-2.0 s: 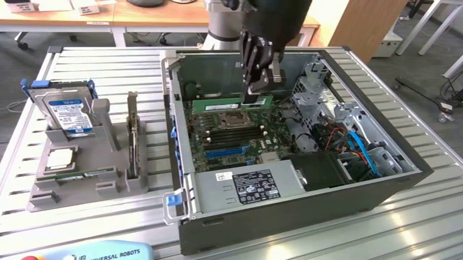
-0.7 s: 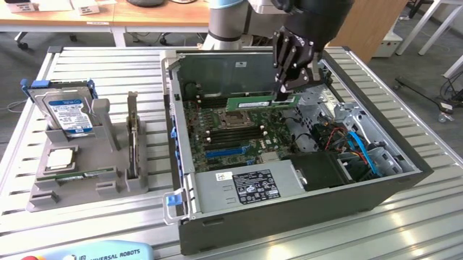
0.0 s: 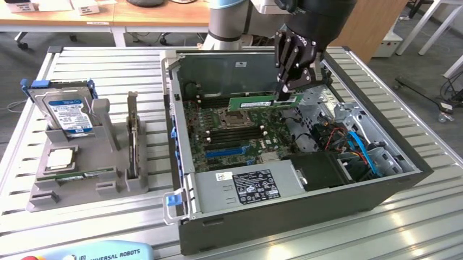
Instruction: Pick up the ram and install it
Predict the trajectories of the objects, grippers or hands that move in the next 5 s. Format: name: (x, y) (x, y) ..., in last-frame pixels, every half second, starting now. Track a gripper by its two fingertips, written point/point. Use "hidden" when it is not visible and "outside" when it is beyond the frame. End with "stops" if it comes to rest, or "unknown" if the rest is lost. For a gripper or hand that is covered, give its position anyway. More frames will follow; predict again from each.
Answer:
green RAM stick: (265, 102) (264, 100) (262, 96) (260, 92) (258, 88) (256, 84) (254, 80) (253, 79) (253, 80) (252, 82) (251, 85)
gripper: (280, 97)/(280, 98) (279, 96)/(279, 96) (276, 92)/(277, 92) (274, 88)/(274, 88) (272, 83)/(272, 84) (270, 80)/(270, 80) (267, 76)/(268, 76) (266, 74)/(266, 74) (265, 75)/(266, 75) (264, 78)/(264, 78) (263, 81)/(263, 82)

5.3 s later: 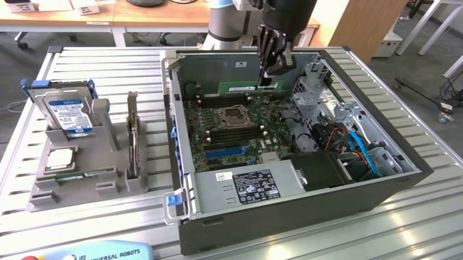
green RAM stick: (251, 87) (250, 89) (250, 90) (250, 91) (250, 93) (250, 94) (250, 94) (250, 94) (249, 95) (249, 97) (248, 100)
gripper: (263, 83)/(263, 83) (262, 85)/(262, 86) (262, 86)/(262, 86) (261, 87)/(262, 88) (261, 89)/(261, 89) (261, 90)/(261, 90) (261, 90)/(261, 90) (261, 90)/(261, 90) (261, 90)/(261, 91) (260, 93)/(261, 93) (260, 96)/(260, 96)

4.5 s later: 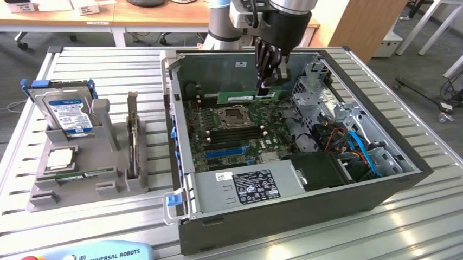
green RAM stick: (249, 97) (248, 100) (248, 102) (247, 104) stops
gripper: (260, 93)/(261, 93) (260, 96)/(260, 96) (259, 98)/(259, 99) (258, 100)/(259, 101) (258, 102)/(258, 103) (257, 104)/(258, 104) (257, 105)/(257, 105) (257, 105)/(257, 105) stops

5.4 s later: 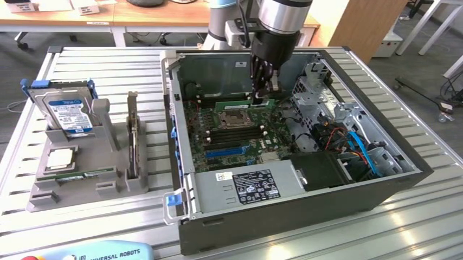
green RAM stick: (245, 105) (245, 107) (244, 109) (244, 110) (244, 112) (244, 113) (243, 115) (243, 116) stops
gripper: (255, 102)/(255, 102) (255, 103)/(255, 104) (255, 105)/(255, 106) (254, 107)/(255, 107) (254, 108)/(254, 109) (253, 110)/(254, 110) (253, 112)/(253, 112) (252, 113)/(253, 114) stops

